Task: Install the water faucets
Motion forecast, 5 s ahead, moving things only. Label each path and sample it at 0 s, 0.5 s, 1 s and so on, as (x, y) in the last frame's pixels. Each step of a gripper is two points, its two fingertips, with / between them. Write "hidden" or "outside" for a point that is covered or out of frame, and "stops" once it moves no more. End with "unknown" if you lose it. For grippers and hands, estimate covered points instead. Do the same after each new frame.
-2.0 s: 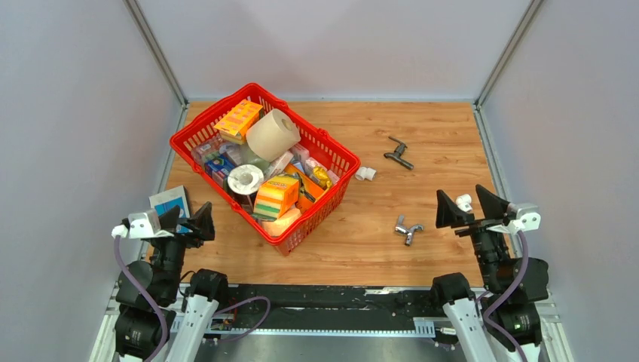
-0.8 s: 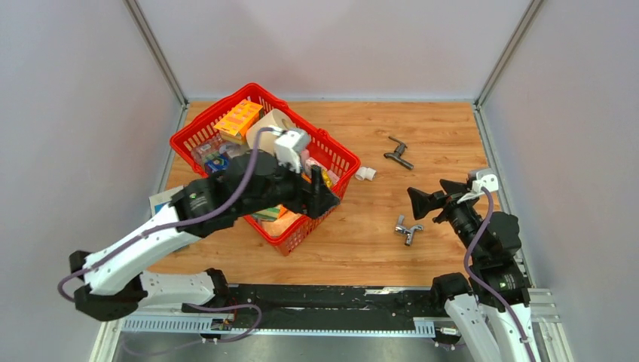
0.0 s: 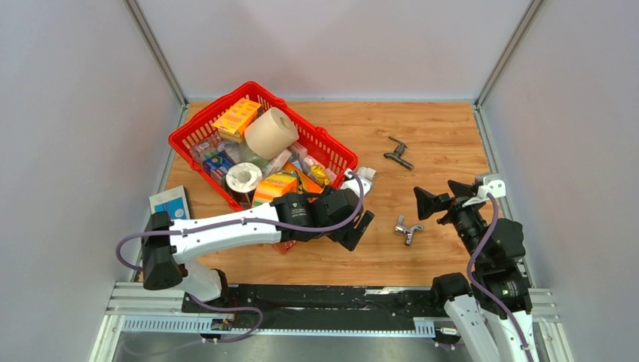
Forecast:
red shopping basket with goods: (263, 165) (233, 138) (227, 134) stops
white plastic elbow fitting: (365, 174) (365, 174) (365, 174) (365, 174) (365, 174) (363, 174) (358, 179) (348, 188) (334, 206) (323, 226) (323, 226)
robot's left gripper: (331, 217)/(356, 233) (293, 176)/(319, 188) (291, 160)/(317, 171) (284, 137)/(311, 147) (281, 159)/(306, 170) (273, 153)/(299, 162) (272, 152)/(298, 161) (286, 162)/(310, 168) (274, 170)/(298, 176) (258, 165)/(284, 174) (258, 171)/(283, 181)
robot's right gripper: (415, 188)/(446, 181) (414, 188)/(446, 181) (400, 184)/(428, 185) (381, 177)/(404, 177) (365, 171)/(381, 168) (362, 179)/(374, 175) (361, 177)/(368, 174) (349, 192)/(356, 188) (331, 224)/(337, 217) (326, 232)/(339, 219) (367, 194)/(391, 190)

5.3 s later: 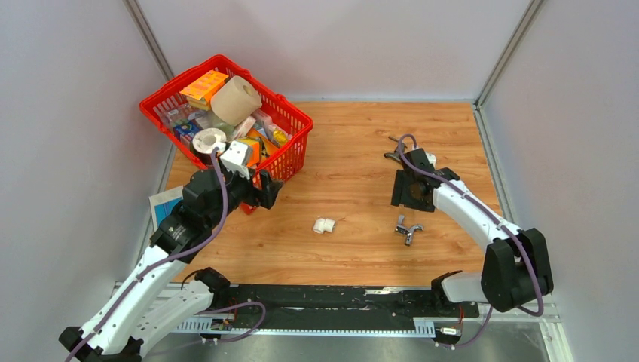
chrome faucet: (407, 230) (407, 230) (406, 228) (396, 216) (385, 209) (381, 208) (381, 208) (379, 211) (373, 208) (350, 196) (343, 193)
robot's left gripper: (255, 170)/(281, 181) (255, 171)/(281, 181) (265, 172)/(290, 182) (305, 178)/(326, 186) (343, 185)/(363, 194) (364, 201)/(379, 212) (374, 207)/(379, 211) (374, 204)/(382, 210) (375, 203)/(378, 205) (346, 191)/(350, 194) (337, 184)/(340, 191)
robot's right gripper: (396, 205)/(417, 208) (396, 214)/(412, 218) (395, 218)/(399, 220) (389, 197)/(391, 199) (384, 191)/(386, 193) (382, 192)/(383, 193) (379, 192)/(381, 194) (378, 193)/(379, 195) (376, 191)/(380, 196) (365, 174)/(388, 173) (355, 199)/(367, 175)

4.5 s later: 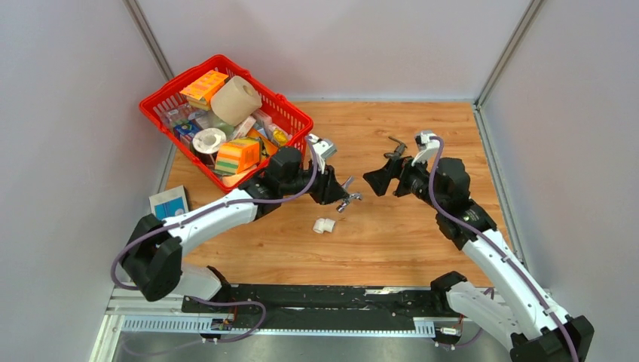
chrome faucet: (347, 195) (343, 193) (340, 194) (340, 199) (341, 198) (345, 192) (349, 185) (378, 177) (397, 172) (403, 171) (403, 171)
robot's left gripper: (344, 190)/(348, 194) (337, 185)/(340, 192) (339, 185)/(340, 194) (336, 194)/(336, 203) (336, 197)/(335, 206) (336, 198)/(336, 207) (322, 174)/(329, 195) (327, 192)/(340, 205) (320, 221)/(336, 232) (312, 223)/(328, 234) (318, 226)/(324, 231)
robot's right gripper: (364, 176)/(387, 170) (355, 202)/(365, 177) (352, 209)/(355, 177) (333, 219)/(332, 197) (331, 219)/(329, 201) (330, 214)/(330, 207) (339, 199)/(341, 192) (369, 184)/(374, 180) (386, 179)/(392, 176) (392, 178)/(398, 174) (392, 178)/(398, 175)

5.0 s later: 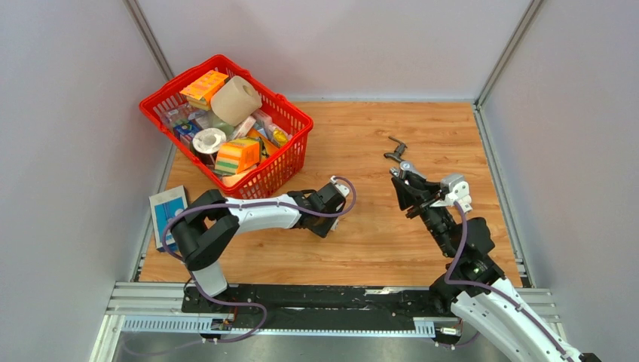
white plastic elbow fitting: (326, 225) (330, 194) (326, 171) (317, 182) (316, 188) (318, 185) (317, 187) (316, 185) (316, 184) stops
chrome faucet: (403, 171) (386, 171) (363, 175) (337, 189) (332, 194) (332, 197) (332, 196) (332, 196) (332, 194) (333, 193) (333, 187)
robot's left gripper: (317, 226)/(325, 231) (320, 213)/(328, 219) (313, 172)/(321, 178) (305, 185)/(312, 192) (304, 192)/(310, 198) (307, 190)/(313, 195) (306, 191)/(312, 197) (305, 188)/(311, 194) (306, 187)/(312, 193) (307, 187)/(313, 192) (309, 184)/(315, 188)
robot's right gripper: (392, 178)/(398, 175) (374, 184)/(380, 179) (355, 179)/(359, 172) (328, 195)/(330, 188) (328, 196)/(329, 188) (328, 201)/(329, 194) (329, 197)/(330, 190) (329, 196)/(330, 189) (329, 194)/(331, 187) stops

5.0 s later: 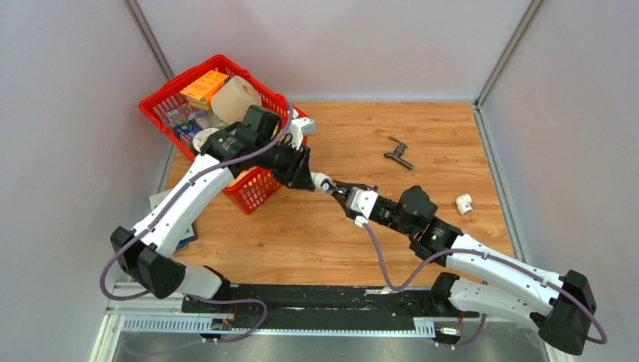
white plastic elbow fitting: (318, 180) (312, 174) (316, 171) (319, 170) (322, 173) (330, 174) (338, 177) (332, 185) (326, 191) stops
chrome faucet: (333, 188) (332, 175) (340, 172) (347, 171) (351, 175) (359, 177) (366, 178) (360, 184) (355, 189) stops
robot's left gripper: (309, 184)/(315, 189) (306, 179)/(313, 183) (310, 173)/(318, 178) (313, 170)/(320, 177) (314, 172)/(321, 179) (309, 180)/(322, 193) (309, 170)/(321, 183) (319, 176)/(326, 190) (327, 181)/(329, 196) (332, 188)/(332, 195) (334, 187)/(332, 194)
robot's right gripper: (329, 191)/(332, 184) (324, 184)/(328, 178) (329, 180)/(333, 176) (333, 179)/(337, 177) (336, 181)/(339, 180) (345, 179)/(348, 177) (353, 184)/(356, 179) (346, 193)/(348, 185) stops

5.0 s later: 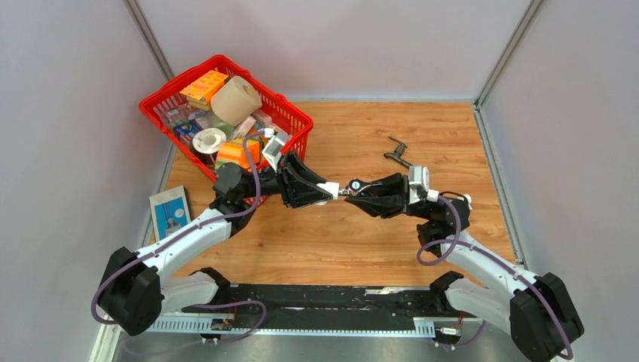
white plastic elbow fitting: (327, 192) (327, 187) (327, 179) (329, 172) (327, 171) (322, 170) (319, 169) (319, 176) (308, 171) stops
chrome faucet: (356, 188) (356, 183) (357, 175) (359, 170) (358, 167) (352, 164) (346, 159) (340, 166) (328, 163) (331, 167) (336, 170)
robot's left gripper: (334, 187)/(332, 194) (334, 185)/(333, 191) (334, 172)/(333, 181) (338, 168)/(336, 181) (336, 167)/(334, 180) (330, 161)/(330, 176) (323, 163)/(325, 177) (318, 169)/(322, 182) (308, 166)/(313, 177) (315, 174)/(316, 183) (317, 173)/(316, 182)
robot's right gripper: (346, 195)/(346, 188) (345, 193)/(347, 185) (345, 182)/(346, 174) (347, 180)/(348, 173) (345, 178)/(346, 171) (341, 168)/(340, 165) (334, 163)/(334, 166) (330, 167)/(330, 174) (335, 159)/(338, 169) (354, 188)/(362, 160) (343, 192)/(347, 163)

